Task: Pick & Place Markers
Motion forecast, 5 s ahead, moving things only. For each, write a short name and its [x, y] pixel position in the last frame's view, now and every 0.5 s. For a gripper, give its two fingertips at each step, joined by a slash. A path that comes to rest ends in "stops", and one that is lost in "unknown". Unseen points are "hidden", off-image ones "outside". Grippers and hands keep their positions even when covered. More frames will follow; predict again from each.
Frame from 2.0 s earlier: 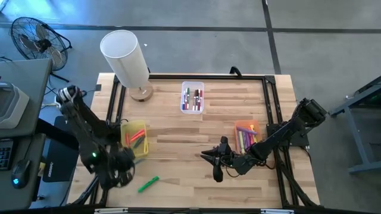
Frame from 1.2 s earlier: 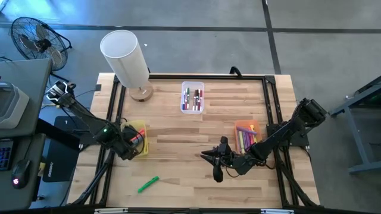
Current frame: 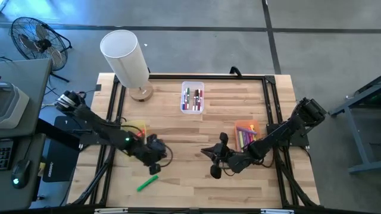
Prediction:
grey-capped marker: hidden hidden [220, 155] [220, 155] [214, 153] [202, 123] [191, 93] hidden [192, 99] stops
robot's left gripper: [165, 158]/[165, 158] [171, 152]/[171, 152] [171, 152]/[171, 152] [171, 153]/[171, 153] [171, 153]/[171, 153] [171, 153]/[171, 153] [171, 153]/[171, 153] [174, 151]/[174, 151] [176, 152]/[176, 152] [179, 150]/[179, 150] [183, 146]/[183, 151]
robot's right gripper: [201, 152]/[201, 151] [217, 155]/[217, 155] [226, 164]/[228, 161] [227, 165]/[228, 163] [225, 163]/[226, 162] [205, 141]/[205, 141] [199, 100]/[199, 100] [195, 102]/[195, 102] [195, 103]/[197, 102] [204, 115]/[205, 113] [212, 148]/[212, 148]

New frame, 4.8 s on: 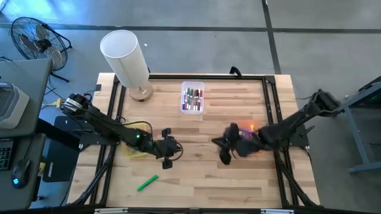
green marker: [148, 182] [148, 182] [148, 182] hidden hidden hidden hidden [175, 148] [177, 145] stops
robot's left gripper: [182, 149]/[182, 150] [180, 153]/[181, 159] [156, 168]/[158, 174] [148, 176]/[150, 183] [149, 179]/[150, 183] [152, 178]/[152, 181] [168, 169]/[168, 172] [176, 149]/[176, 152] [177, 142]/[177, 144] [179, 142]/[179, 145] [181, 145]/[181, 148]
robot's right gripper: [212, 139]/[212, 139] [210, 158]/[210, 158] [210, 161]/[210, 161] [209, 161]/[209, 161] [208, 162]/[208, 162] [208, 162]/[208, 162] [208, 162]/[208, 162] [207, 158]/[207, 158] [204, 143]/[204, 143] [192, 147]/[193, 144] [181, 149]/[182, 142]

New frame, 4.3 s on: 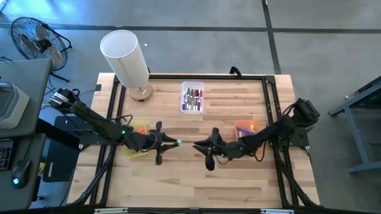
green marker: [178, 142] [179, 143] [179, 144] [182, 143] [186, 140] [191, 136] [221, 138] [251, 140] stops
robot's right gripper: [194, 147]/[194, 144] [184, 150]/[186, 145] [177, 149]/[178, 140] [176, 146]/[177, 140] [176, 145]/[176, 143] [180, 140]/[181, 137] [230, 119]/[232, 118] [246, 130]/[250, 128] [235, 128]/[238, 125] [220, 144]/[222, 141] [221, 153]/[223, 151]

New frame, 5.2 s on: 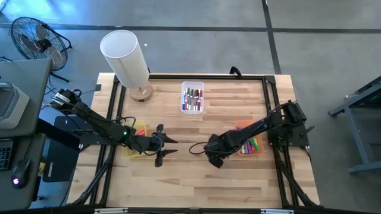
robot's left gripper: [178, 143]/[178, 151] [178, 143]/[178, 151] [179, 143]/[179, 150] [182, 141]/[182, 149] [184, 142]/[184, 150] [186, 140]/[186, 148] [185, 142]/[185, 150] [180, 142]/[181, 149] [180, 140]/[183, 145] [180, 145]/[182, 151] [177, 145]/[180, 150]
robot's right gripper: [221, 152]/[223, 149] [220, 153]/[221, 151] [210, 149]/[211, 148] [184, 151]/[184, 149] [178, 147]/[178, 146] [179, 147]/[179, 146] [185, 144]/[185, 144] [197, 142]/[197, 142] [199, 146]/[199, 146] [200, 151]/[200, 151] [200, 151]/[200, 151]

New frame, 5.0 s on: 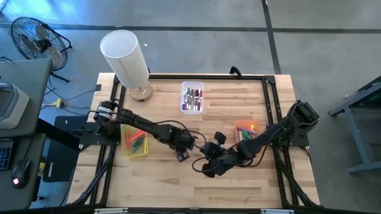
robot's left gripper: [177, 145]/[180, 150] [176, 147]/[177, 148] [167, 141]/[168, 142] [140, 133]/[141, 134] [133, 138]/[135, 140] [134, 137]/[138, 142] [152, 135]/[152, 136] [159, 131]/[159, 131] [154, 126]/[154, 126] [151, 124]/[151, 124] [151, 118]/[151, 118]

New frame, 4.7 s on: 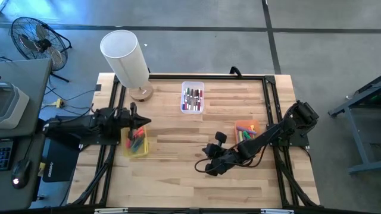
robot's right gripper: [203, 150]/[203, 150] [203, 150]/[203, 150] [204, 150]/[204, 150] [216, 138]/[216, 138] [229, 121]/[229, 121] [233, 118]/[233, 118] [236, 118]/[236, 118] [241, 114]/[241, 114] [243, 112]/[243, 112] [240, 122]/[240, 122] [241, 123]/[241, 123]

